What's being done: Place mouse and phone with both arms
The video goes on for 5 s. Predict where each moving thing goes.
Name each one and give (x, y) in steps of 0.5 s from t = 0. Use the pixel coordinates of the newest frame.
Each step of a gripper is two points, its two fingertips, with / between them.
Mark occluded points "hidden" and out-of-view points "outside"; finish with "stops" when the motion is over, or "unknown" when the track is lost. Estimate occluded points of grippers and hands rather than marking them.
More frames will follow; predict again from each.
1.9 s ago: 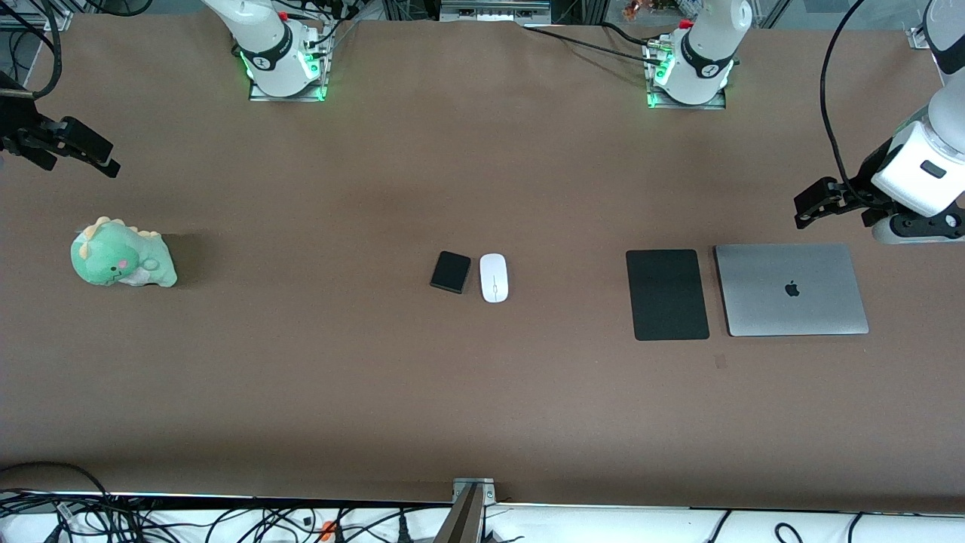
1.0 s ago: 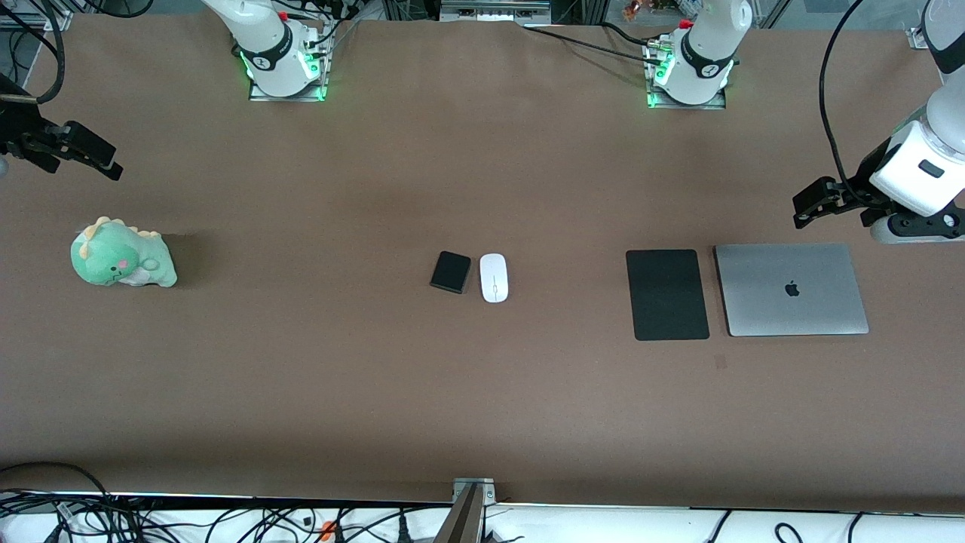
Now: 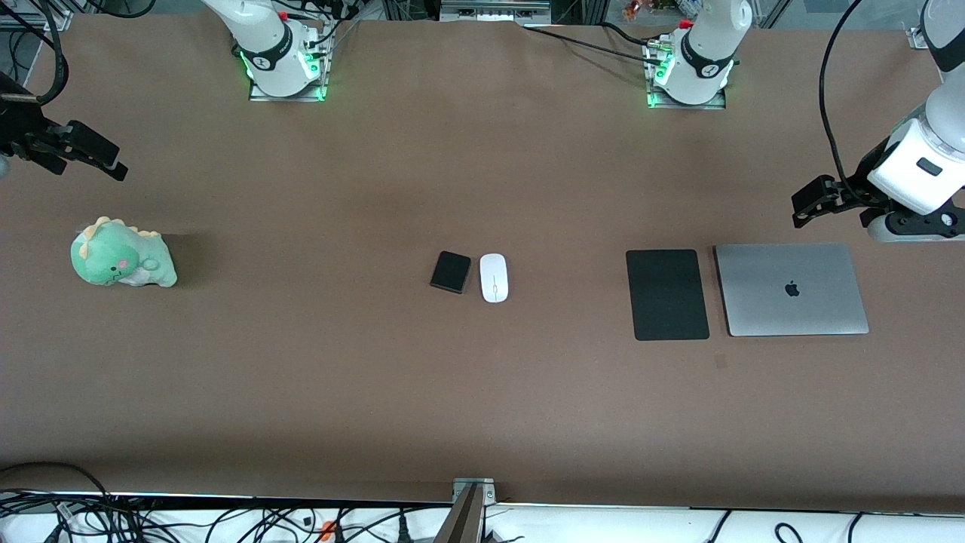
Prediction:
robot's left gripper: (798, 221)/(860, 220) (798, 221)/(860, 220) (797, 221)/(859, 220) (796, 221)/(859, 220) (796, 221)/(859, 220) (785, 219)/(848, 220) (761, 214)/(824, 218) (728, 219)/(785, 226) (616, 226)/(666, 232) (493, 245)/(535, 242) (482, 263)/(521, 261)
robot's right gripper: (74, 171)/(128, 176) (76, 171)/(131, 177) (77, 171)/(131, 177) (78, 171)/(132, 176) (78, 171)/(132, 176) (83, 173)/(137, 178) (87, 175)/(141, 180) (130, 182)/(180, 187) (183, 194)/(231, 205) (188, 193)/(234, 208) (196, 190)/(242, 207)

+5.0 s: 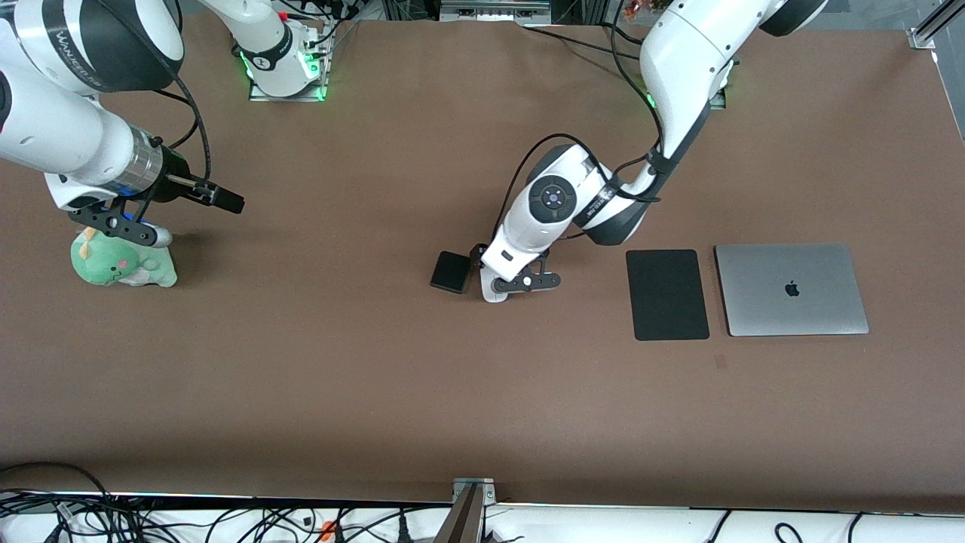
white computer mouse: (495, 278) (495, 278) (495, 278) (495, 278) (498, 287) (574, 315) (663, 309) (675, 299) stops
robot's left gripper: (482, 263)/(522, 260) (471, 266)/(510, 263) (472, 272)/(510, 269) (480, 276)/(505, 274) (485, 286)/(511, 285) (559, 316)/(586, 315) (654, 301)/(681, 305) (659, 292)/(684, 295) (660, 296)/(695, 298) (684, 296)/(726, 298) (739, 240)/(791, 240)
robot's right gripper: (196, 191)/(242, 207) (197, 190)/(243, 207) (198, 190)/(244, 207) (199, 190)/(245, 207) (199, 191)/(245, 208) (213, 200)/(260, 216) (295, 226)/(340, 239) (374, 252)/(417, 259) (419, 262)/(458, 266) (428, 271)/(465, 278) (434, 273)/(470, 282)

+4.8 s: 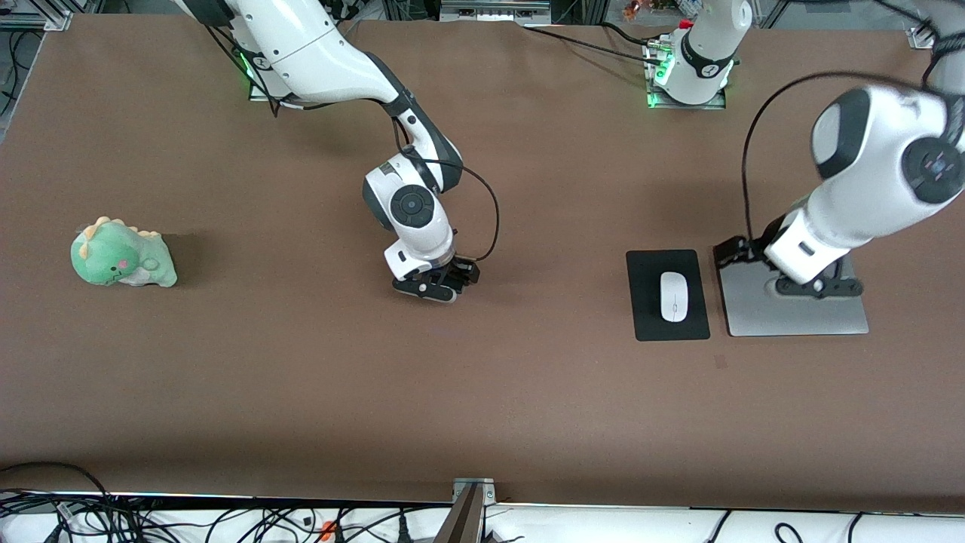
small black phone: (451, 271) (440, 278) (429, 284) (398, 293) (325, 299) (267, 287) (254, 281) (241, 275) stops
robot's left gripper: (720, 264)/(768, 265) (767, 210)/(825, 210) (804, 198)/(868, 196) (796, 194)/(858, 193) (790, 189)/(853, 186) stops
robot's right gripper: (432, 273)/(468, 282) (436, 273)/(468, 281) (431, 271)/(461, 279) (383, 297)/(416, 300) (311, 307)/(345, 307) (246, 289)/(278, 289) (232, 281)/(263, 280) (221, 282)/(258, 280) (192, 277)/(234, 274) (147, 239)/(195, 236) (90, 183)/(146, 179)

